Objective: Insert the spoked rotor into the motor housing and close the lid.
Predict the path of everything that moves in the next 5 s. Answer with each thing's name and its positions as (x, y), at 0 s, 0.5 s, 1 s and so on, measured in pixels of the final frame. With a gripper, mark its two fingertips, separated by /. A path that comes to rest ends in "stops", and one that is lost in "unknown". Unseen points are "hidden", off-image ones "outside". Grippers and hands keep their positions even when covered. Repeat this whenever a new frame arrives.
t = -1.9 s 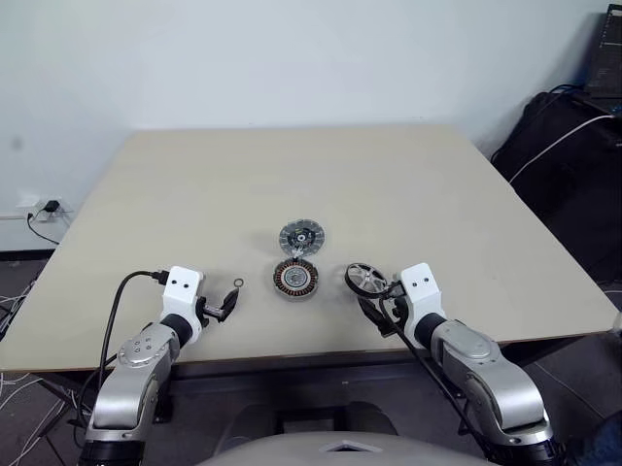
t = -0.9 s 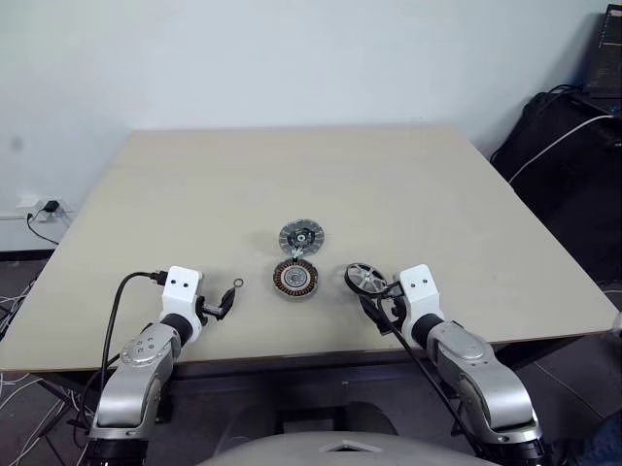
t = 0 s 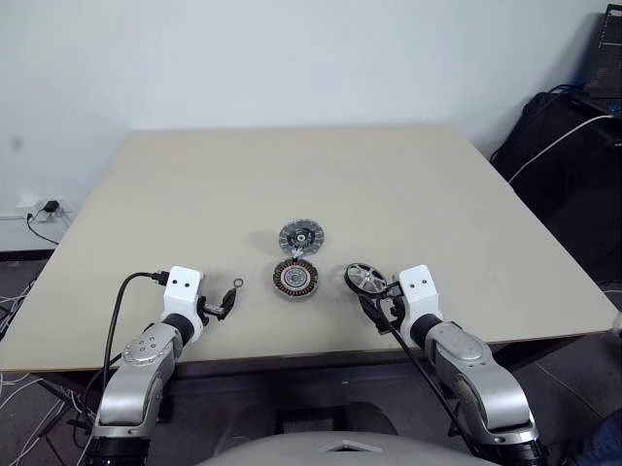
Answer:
small metal ring: (238, 282) (238, 282) (238, 282) (238, 282) (238, 282) hidden hidden hidden (294, 277) (294, 277) hidden
left gripper: (235, 286)/(237, 288) (235, 286)/(237, 288) (237, 285)/(240, 287) (247, 275)/(250, 278) (250, 277)/(253, 279) (227, 284)/(237, 288) (298, 258)/(304, 263) (300, 269)/(306, 272) (296, 262)/(303, 266) (260, 273)/(264, 276) (257, 293)/(260, 296)
right gripper: (358, 295)/(361, 293) (358, 295)/(361, 293) (357, 294)/(360, 292) (355, 293)/(358, 291) (357, 295)/(360, 293) (357, 295)/(360, 293) (354, 292)/(357, 290) (354, 295)/(357, 293) (353, 292)/(356, 290) (322, 270)/(325, 267) (284, 270)/(286, 267)

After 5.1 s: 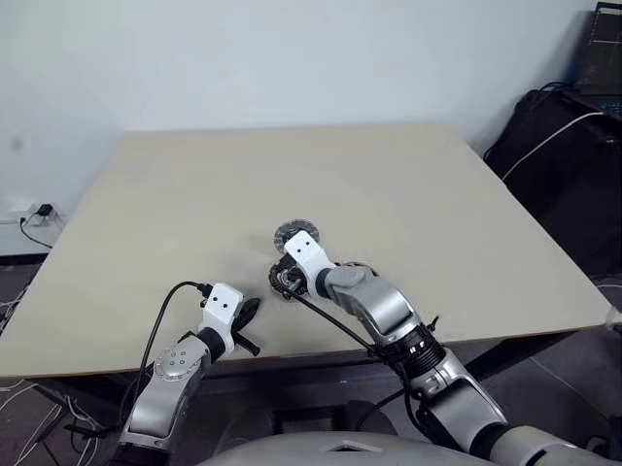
right gripper: (276, 271)/(279, 268) (279, 271)/(282, 269) (286, 273)/(288, 270) (280, 271)/(283, 268) (277, 273)/(280, 270) (276, 275)/(279, 272) (275, 270)/(278, 267) (277, 274)/(280, 271) (279, 273)/(282, 270) (291, 273)/(294, 270) (338, 271)/(342, 268)

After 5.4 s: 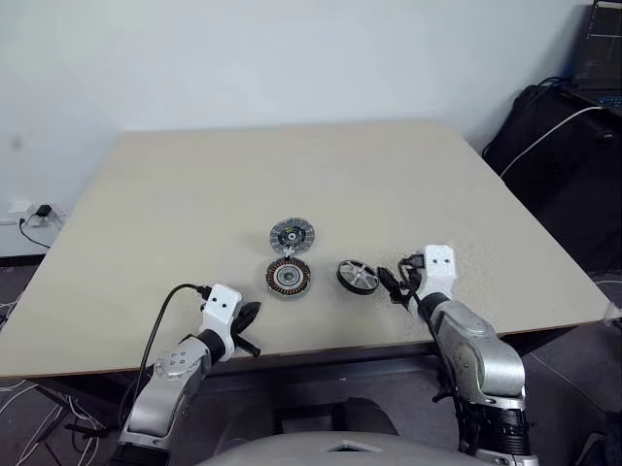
spoked rotor: (358, 277) (357, 276) (356, 276) (351, 275) (332, 270) (313, 265) (293, 268) (288, 270) (283, 273) (285, 277) (286, 279)
round gray motor lid: (293, 236) (292, 236) (290, 236) (288, 236) (288, 236) (288, 236) (288, 236) (288, 236) (288, 236) (282, 238) (280, 239)
right gripper: (376, 270)/(380, 267) (375, 274)/(375, 269) (369, 276)/(367, 268) (362, 277)/(358, 266) (344, 275)/(341, 263) (326, 272)/(323, 261) (304, 273)/(301, 263) (299, 275)/(296, 263) (294, 277)/(291, 262) (305, 263)/(303, 252) (304, 261)/(304, 256)

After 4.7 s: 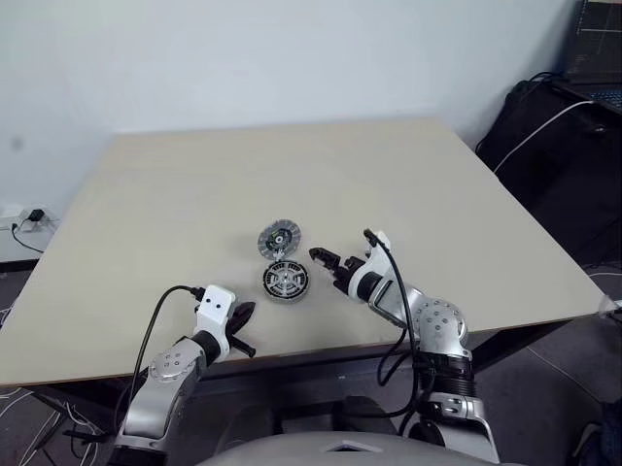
spoked rotor: (286, 279) (286, 279) (287, 279) (287, 279) (288, 279) (292, 276) (308, 286) (311, 289) (306, 287) stops
motor housing with copper coils: (286, 282) (287, 282) (288, 282) (288, 282) (288, 282) (292, 279) (308, 289) (311, 292) (306, 290) stops
round gray motor lid: (279, 239) (280, 239) (282, 239) (283, 239) (283, 239) (297, 237) (329, 252) (348, 264) (346, 268) (342, 271) (341, 272)
right gripper: (310, 254)/(310, 249) (296, 265)/(297, 260) (275, 274)/(278, 271) (283, 284)/(286, 271) (288, 295)/(291, 269) (292, 295)/(296, 267) (300, 301)/(309, 275) (294, 297)/(303, 277) (278, 290)/(283, 279) (287, 286)/(289, 280) (332, 277)/(334, 272)

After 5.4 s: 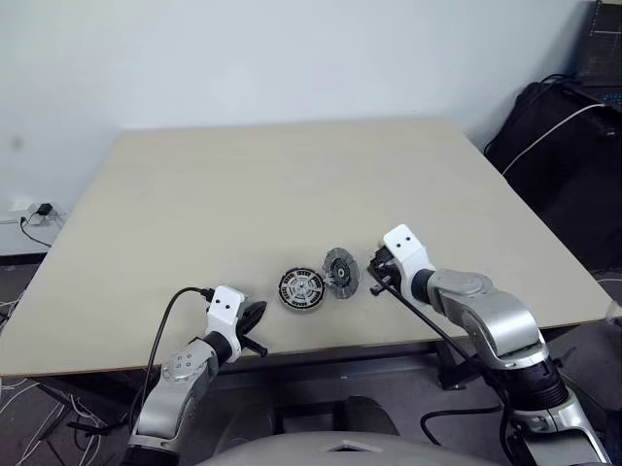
round gray motor lid: (340, 273) (327, 275) (309, 291) (309, 291) (309, 292) (310, 295) (311, 299) (309, 294) stops
right gripper: (367, 269)/(370, 265) (330, 277)/(333, 273) (301, 290)/(304, 286) (307, 265)/(315, 252) (300, 301)/(314, 269) (301, 296)/(311, 273) (301, 290)/(307, 277) (299, 282)/(303, 275) (297, 310)/(308, 274) (298, 307)/(310, 272) (298, 301)/(309, 272)

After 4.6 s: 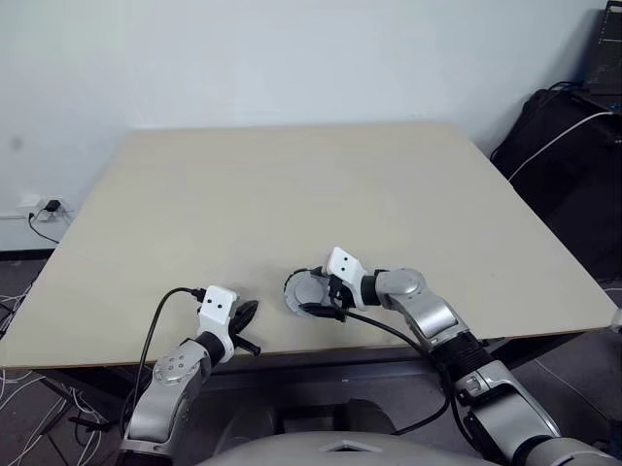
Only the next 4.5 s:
left gripper: (257, 299)/(259, 302) (257, 299)/(259, 302) (257, 299)/(259, 302) (257, 299)/(259, 302) (261, 290)/(264, 293) (281, 258)/(283, 261) (296, 278)/(298, 282) stops
right gripper: (298, 307)/(310, 272) (298, 300)/(309, 271) (296, 294)/(311, 268) (297, 294)/(311, 269) (298, 295)/(313, 269) (298, 295)/(314, 269) (300, 297)/(316, 269) (307, 301)/(323, 272) (310, 297)/(318, 279) (314, 292)/(312, 285)

